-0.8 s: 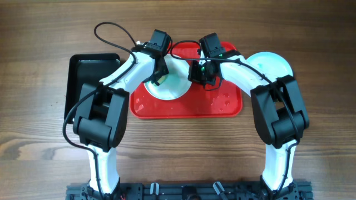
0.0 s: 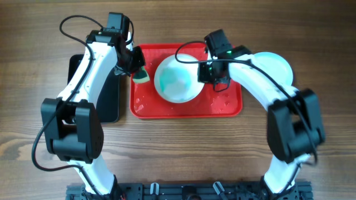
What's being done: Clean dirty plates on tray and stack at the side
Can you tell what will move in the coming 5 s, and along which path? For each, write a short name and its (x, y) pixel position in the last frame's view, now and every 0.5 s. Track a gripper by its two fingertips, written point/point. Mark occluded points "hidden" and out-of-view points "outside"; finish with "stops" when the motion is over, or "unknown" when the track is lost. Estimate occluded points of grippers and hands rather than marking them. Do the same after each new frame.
white plate: (179, 78) (190, 67) (201, 56) (238, 56) (263, 63) (266, 74) stops
green and yellow sponge: (140, 75) (141, 76) (142, 76) (142, 76) (142, 76) (124, 79) (96, 89) (94, 98) stops
robot's left gripper: (140, 69)/(140, 69) (141, 69)/(141, 69) (143, 70)/(143, 70) (142, 70)/(142, 70) (142, 69)/(142, 69) (130, 72)/(130, 72) (88, 88)/(92, 87) (81, 87)/(100, 82) (81, 78)/(111, 71) stops
robot's right gripper: (202, 80)/(202, 80) (223, 64)/(223, 64) (218, 59)/(218, 59) (235, 66)/(235, 66) (296, 77)/(296, 77) (267, 78)/(286, 89) (224, 70)/(248, 74) (226, 69)/(250, 72) (245, 67)/(275, 67) (266, 64)/(299, 73) (260, 86)/(289, 87)

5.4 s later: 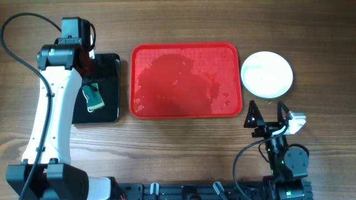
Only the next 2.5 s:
robot's left gripper: (81, 78)/(111, 72) (81, 78)/(111, 72) (80, 76)/(112, 69) (65, 79)/(100, 74) (88, 104)/(117, 102) (91, 107)/(120, 105)

